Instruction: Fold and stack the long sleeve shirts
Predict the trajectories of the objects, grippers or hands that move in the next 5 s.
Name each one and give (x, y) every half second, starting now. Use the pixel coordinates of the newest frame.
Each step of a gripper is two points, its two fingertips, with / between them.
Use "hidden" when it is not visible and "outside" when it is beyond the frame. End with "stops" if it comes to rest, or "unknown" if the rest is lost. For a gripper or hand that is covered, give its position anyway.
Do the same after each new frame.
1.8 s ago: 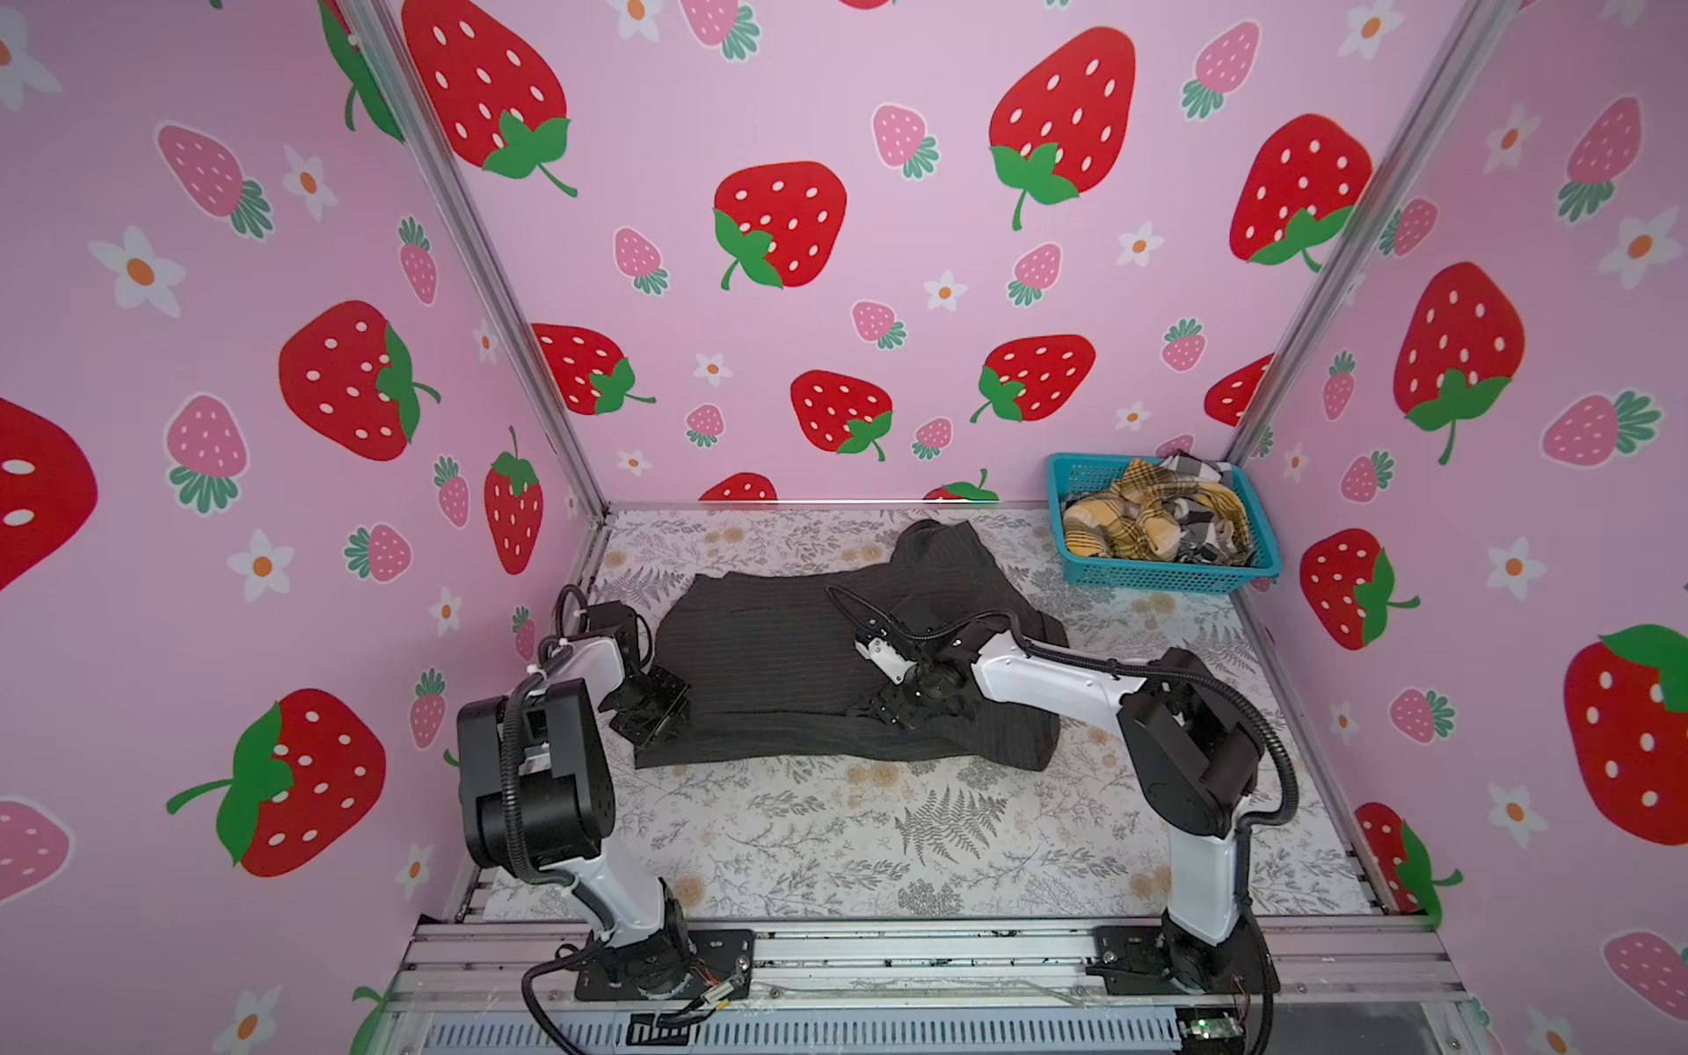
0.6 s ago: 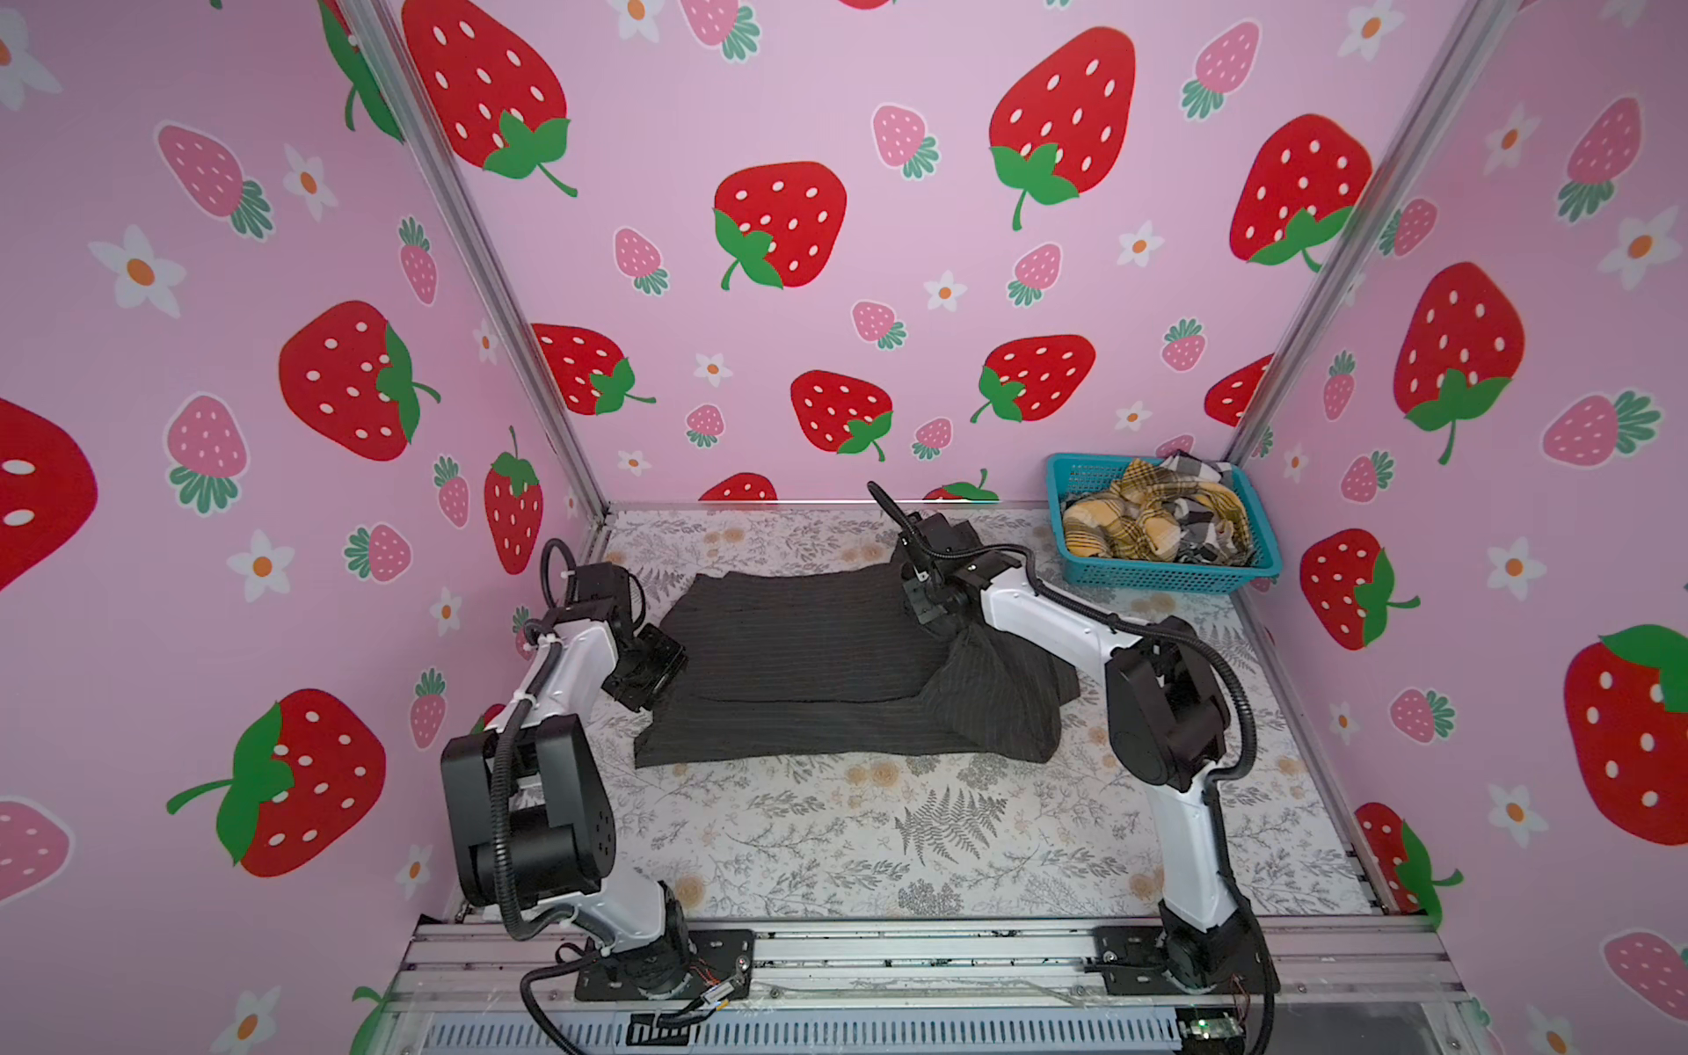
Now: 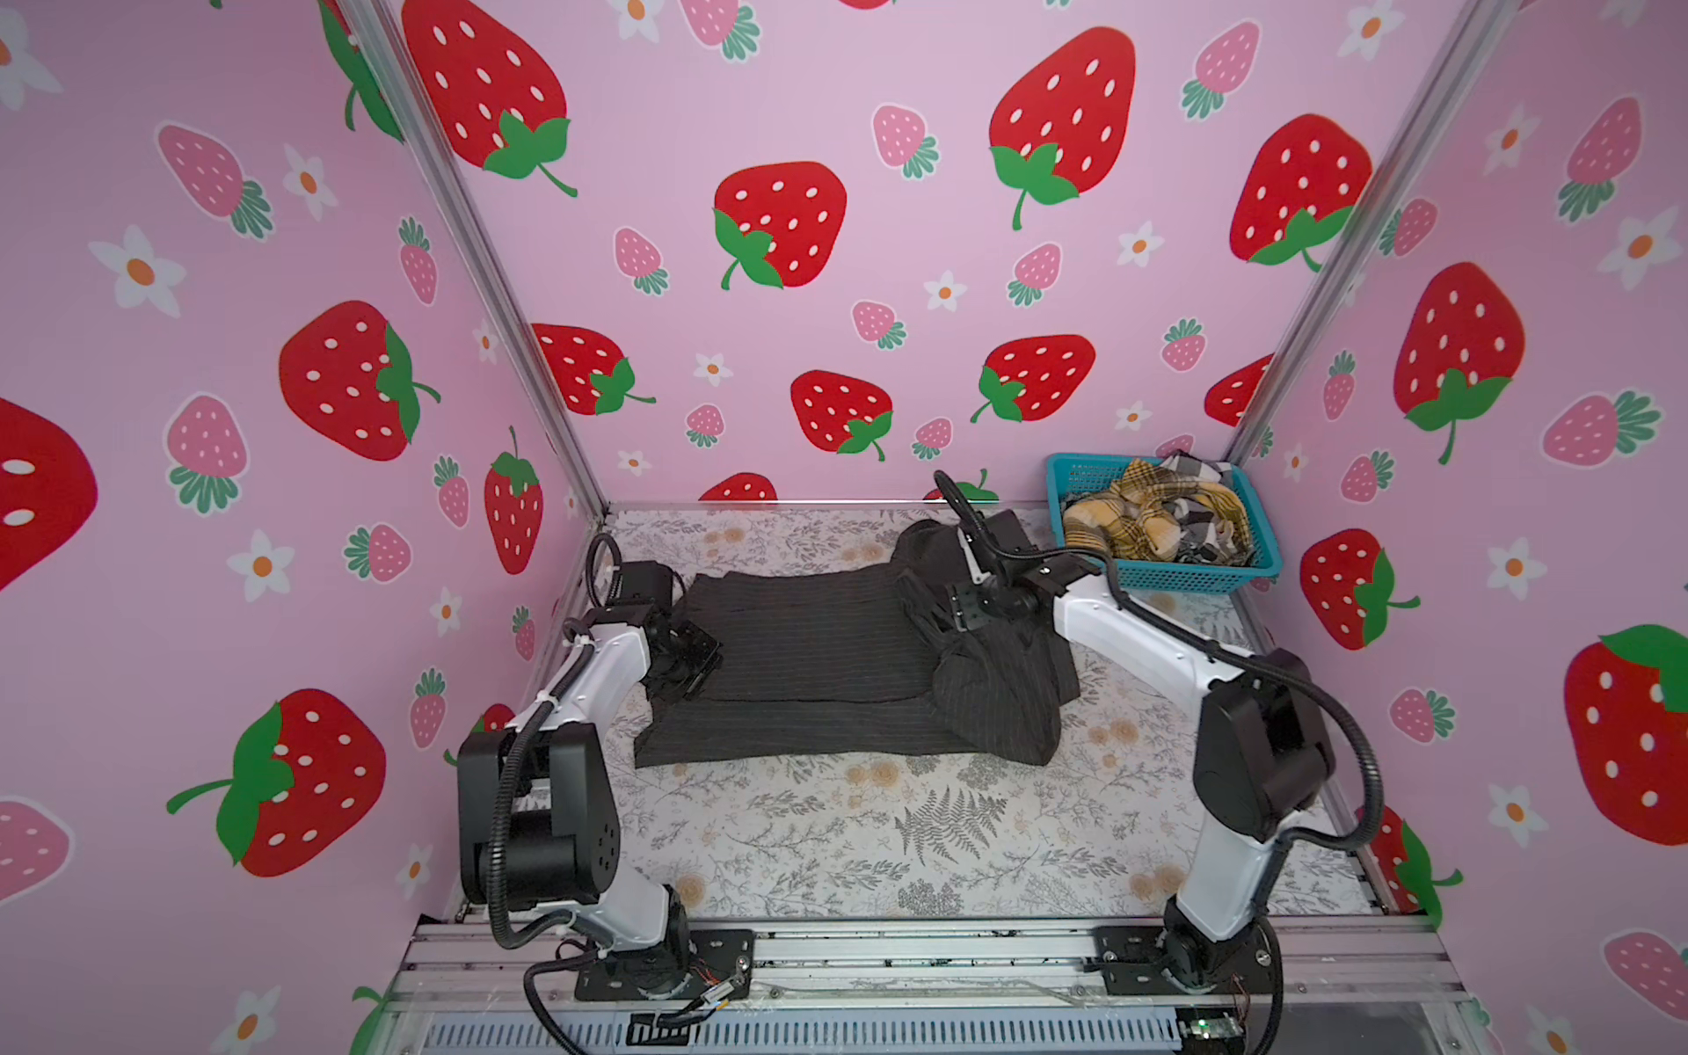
left gripper: (688, 691)/(720, 657) (681, 709)/(711, 678) (673, 726)/(703, 698) (670, 733)/(698, 707) (670, 733)/(696, 707) (670, 733)/(696, 707) (662, 704)/(699, 662) (696, 717)/(723, 694) (665, 757)/(696, 720) (745, 673)/(783, 638) (803, 654)/(835, 629)
right gripper: (949, 628)/(965, 630) (962, 645)/(975, 650) (974, 663)/(985, 670) (977, 665)/(986, 672) (973, 657)/(981, 662) (968, 612)/(976, 617) (992, 615)/(1002, 628) (997, 725)/(1005, 738) (989, 723)/(1002, 744) (944, 622)/(955, 644) (937, 617)/(948, 635)

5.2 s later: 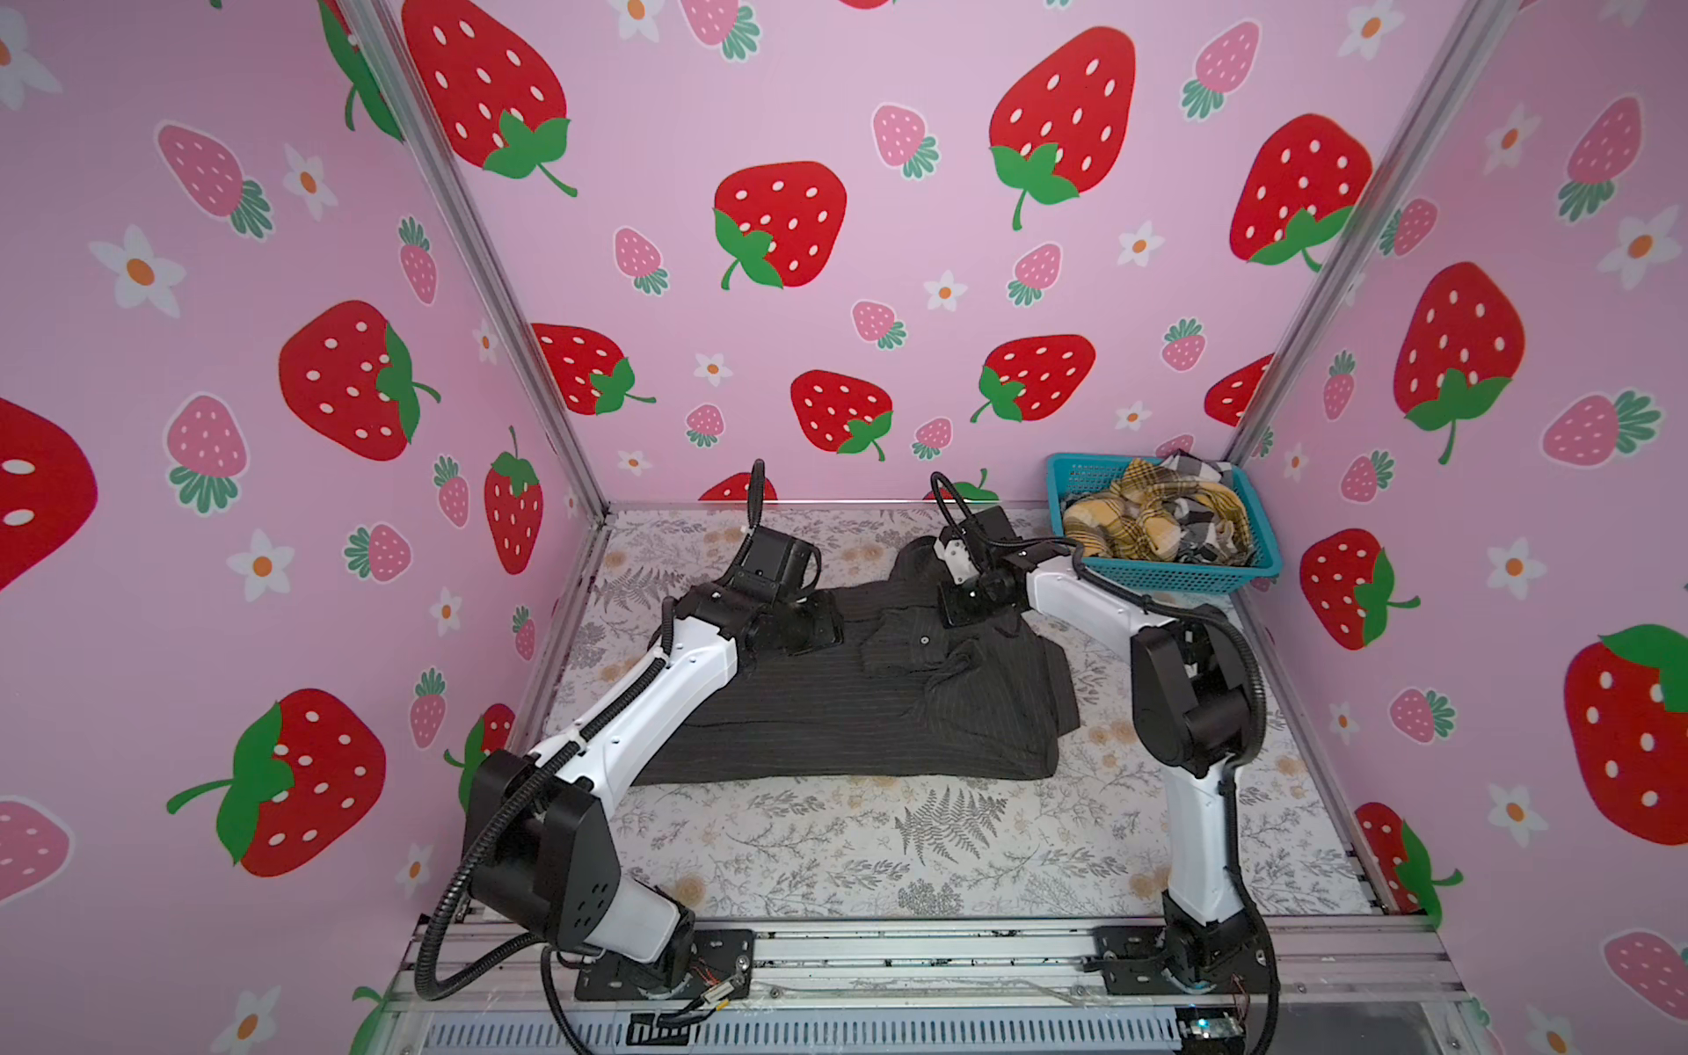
left gripper: (812, 651)/(841, 630) (842, 650)/(868, 631) (903, 686)/(931, 672) (938, 709)/(964, 702) (936, 714)/(958, 712) (936, 708)/(950, 708) (906, 685)/(913, 685) (856, 654)/(862, 654) (803, 671)/(808, 671) (790, 667)/(795, 667) (783, 646)/(788, 646)
right gripper: (939, 609)/(949, 628) (944, 651)/(952, 681) (1002, 678)/(1010, 702) (1038, 695)/(1046, 716) (1039, 696)/(1047, 717) (1039, 696)/(1047, 717) (1025, 686)/(1038, 709) (1001, 669)/(1024, 696) (993, 672)/(1018, 704) (990, 700)/(1013, 739) (992, 705)/(1013, 744)

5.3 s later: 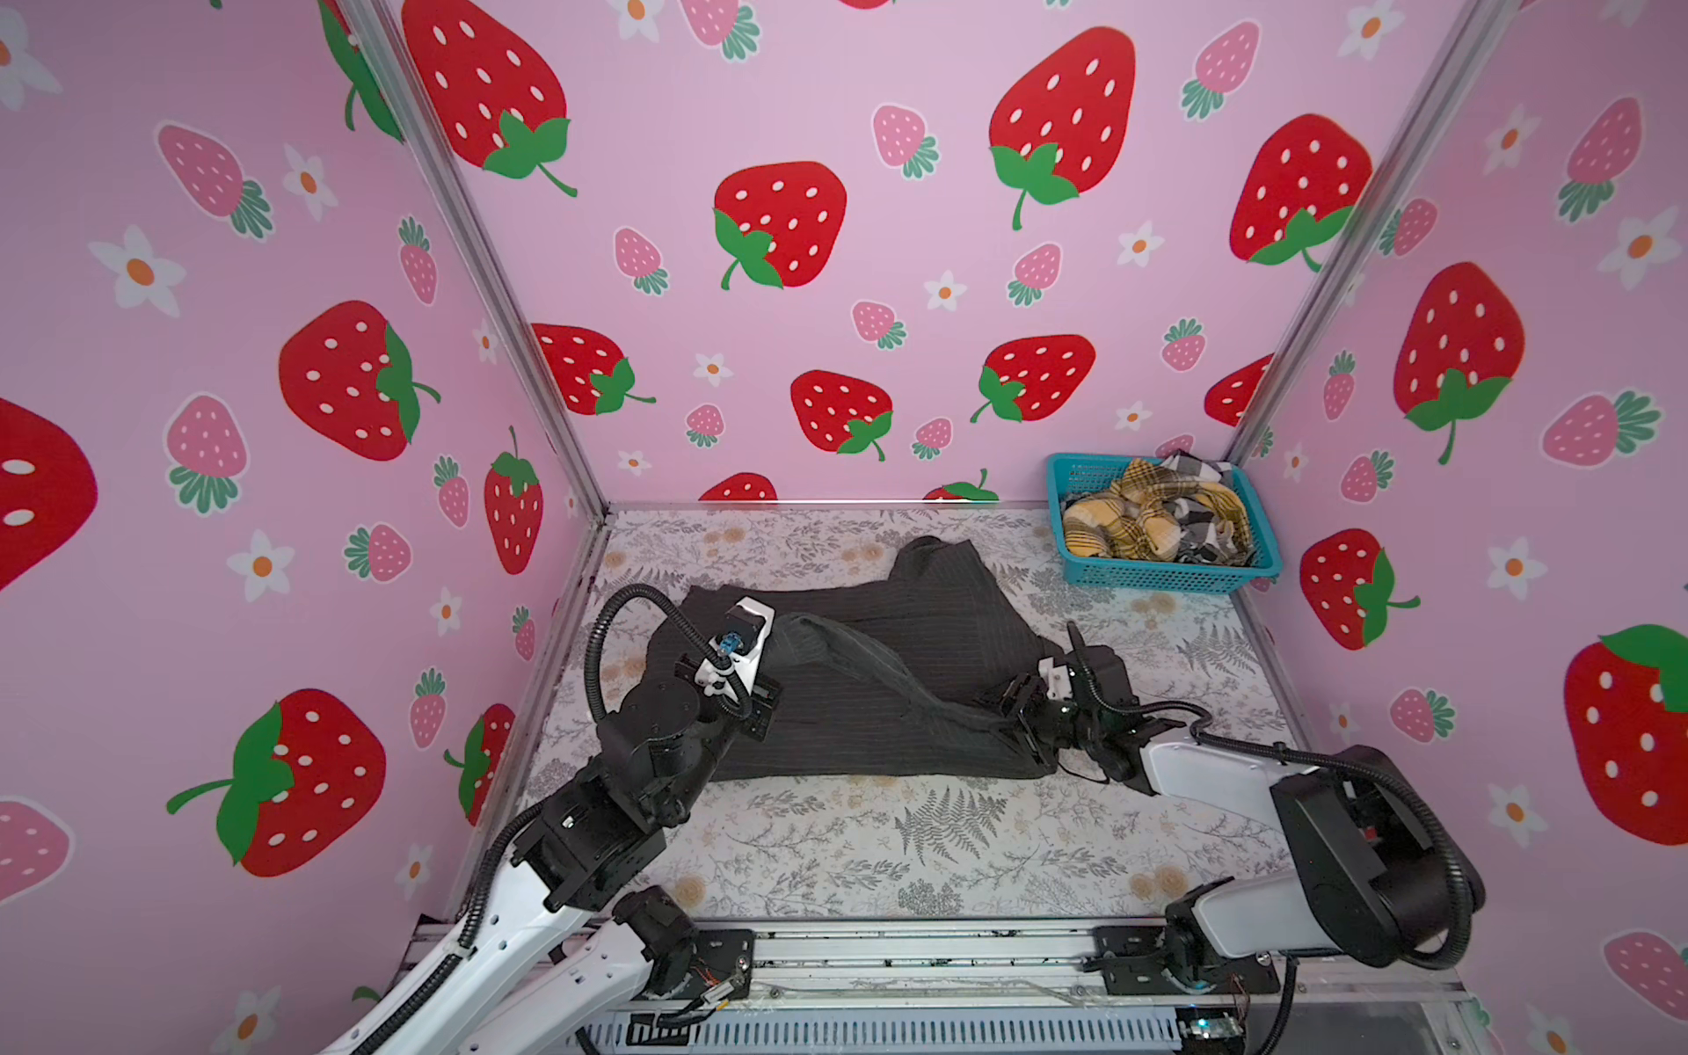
left gripper: (770, 641)/(775, 641) (752, 636)/(757, 636) (713, 647)/(718, 647) (670, 670)/(675, 670) (671, 684)/(699, 655) (665, 686)/(704, 646) (656, 704)/(695, 662) (651, 727)/(691, 682) (648, 737)/(688, 690) (666, 727)/(707, 683) (717, 690)/(759, 660)
right gripper: (997, 696)/(1016, 733) (1005, 694)/(1023, 720) (996, 704)/(1019, 733) (981, 717)/(1013, 749) (973, 708)/(1005, 741) (928, 667)/(954, 694) (854, 659)/(879, 675) (785, 670)/(811, 679) (776, 710)/(802, 726) (773, 748)/(801, 768) (838, 744)/(864, 762)

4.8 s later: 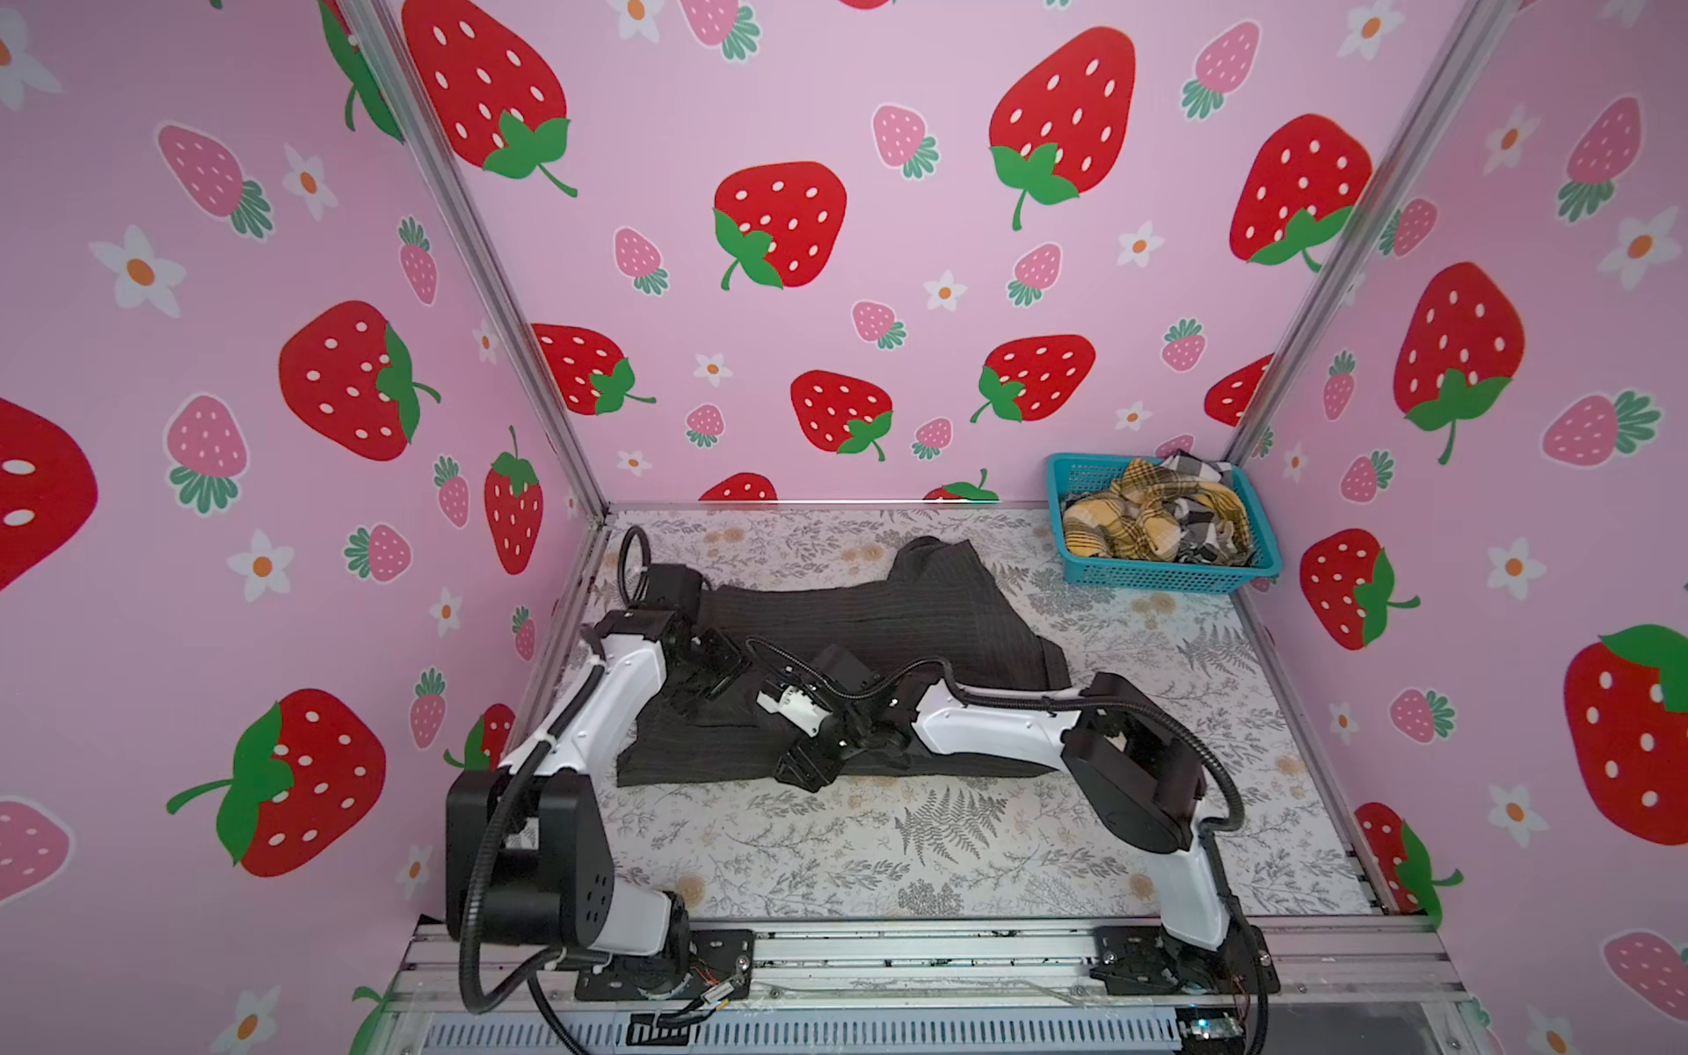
left gripper: (707, 694)/(749, 657) (738, 683)/(778, 667) (734, 681)/(776, 663) (742, 656)/(784, 640) (749, 681)/(785, 668) (754, 691)/(773, 686) (728, 641)/(736, 638) (670, 731)/(675, 728) (654, 744)/(662, 739) (647, 746)/(667, 728) (642, 746)/(676, 713)
right gripper: (778, 773)/(810, 789) (957, 686)/(973, 709) (971, 690)/(986, 714) (984, 681)/(997, 704) (987, 683)/(1000, 707) (989, 683)/(1002, 707) (994, 680)/(1008, 707) (994, 702)/(1008, 725) (994, 708)/(1008, 732) stops

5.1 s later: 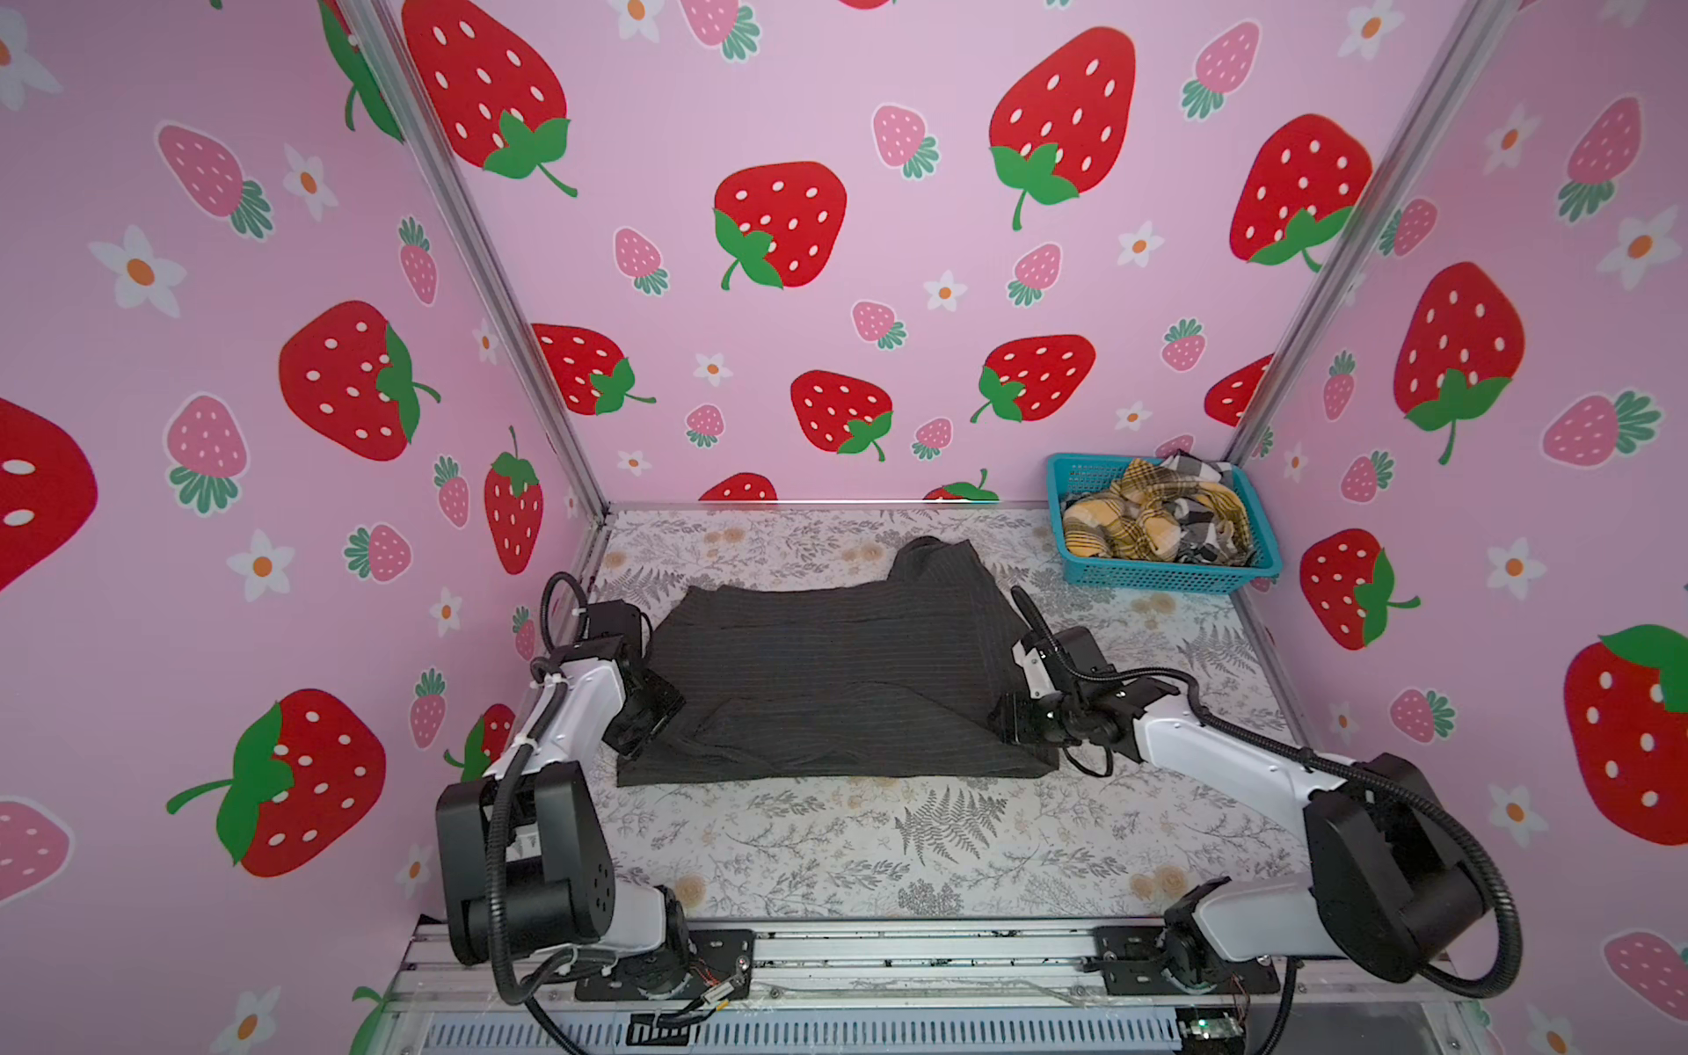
left gripper: (641, 746)/(678, 709) (656, 696)/(677, 674) (661, 688)/(677, 668) (655, 754)/(684, 717) (663, 753)/(691, 722) (649, 786)/(663, 772) (620, 712)/(655, 676) (628, 644)/(673, 604) (667, 630)/(703, 608) (682, 624)/(714, 603) (694, 624)/(709, 615)
right gripper: (989, 717)/(1005, 741) (989, 728)/(1002, 750) (991, 740)/(1001, 759) (983, 732)/(995, 751) (971, 721)/(983, 738) (977, 759)/(986, 768) (983, 658)/(989, 680) (978, 581)/(984, 611) (970, 578)/(975, 605) stops

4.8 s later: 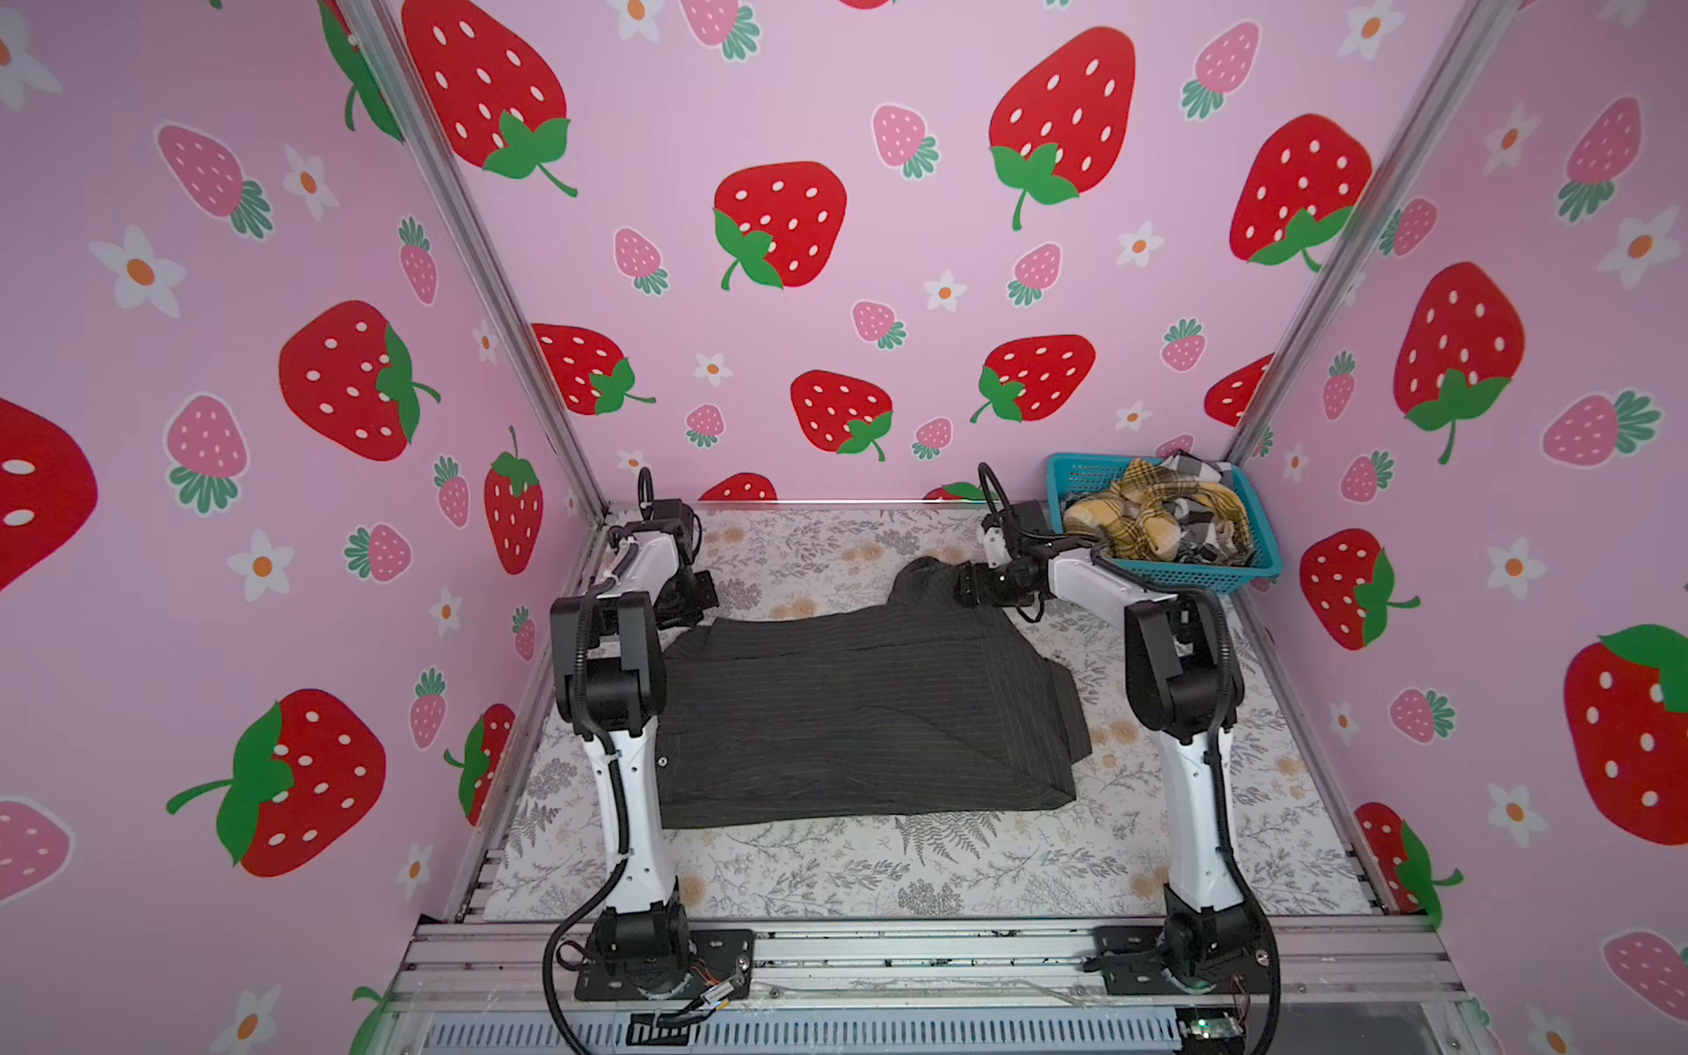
left gripper: (688, 628)/(709, 617) (702, 617)/(709, 612) (667, 609)/(675, 604) (661, 657)/(669, 650) (648, 687)/(658, 679) (643, 726)/(670, 705) (647, 728)/(685, 690) stops
right gripper: (955, 588)/(960, 604) (968, 580)/(971, 588) (986, 564)/(989, 572) (995, 635)/(997, 643) (1009, 668)/(1011, 676) (999, 690)/(1006, 709) (974, 626)/(980, 654) (947, 624)/(954, 650) (939, 701)/(951, 727) (936, 729)/(951, 755) (941, 686)/(954, 710)

